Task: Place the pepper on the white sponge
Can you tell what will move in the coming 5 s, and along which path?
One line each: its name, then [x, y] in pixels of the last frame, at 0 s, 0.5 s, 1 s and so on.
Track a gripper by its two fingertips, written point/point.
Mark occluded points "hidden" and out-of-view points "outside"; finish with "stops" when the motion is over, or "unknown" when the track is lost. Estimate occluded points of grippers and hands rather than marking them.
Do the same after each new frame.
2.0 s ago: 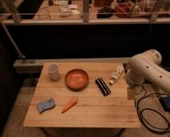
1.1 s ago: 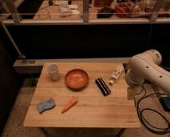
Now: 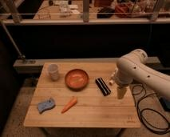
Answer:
robot's right gripper: [120, 99]/[115, 80] [113, 100]/[107, 81] [105, 100]/[99, 82] [96, 100]/[89, 83] [89, 102]/[82, 84] [85, 103]/[77, 87] [82, 105]/[73, 89] [80, 107]/[70, 92] [79, 109]/[68, 94] [78, 110]/[66, 95] [76, 111]/[65, 97]

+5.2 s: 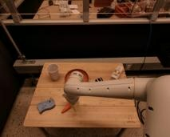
robot's right gripper: [76, 111]/[64, 97] [75, 112]/[63, 98] [74, 113]/[61, 99] [73, 114]/[60, 100] [71, 113]/[60, 102] [65, 110]/[60, 105] [58, 108]/[57, 106] [57, 108]/[55, 106] [61, 112]/[50, 104] stops

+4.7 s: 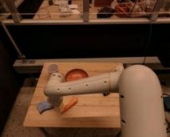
robot's right gripper: [61, 112]/[50, 104] [63, 114]/[48, 104] [63, 114]/[48, 104] [63, 115]/[49, 105] [64, 115]/[49, 105] [64, 116]/[49, 106] [64, 117]/[48, 107] [63, 117]/[49, 108] [63, 117]/[48, 109] [61, 117]/[49, 110] [58, 115]/[49, 110]

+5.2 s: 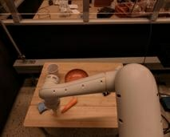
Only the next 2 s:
robot's right gripper: [59, 116]/[47, 110] [57, 115]/[47, 110] [61, 116]/[46, 108] [65, 116]/[48, 108] [66, 117]/[49, 109]

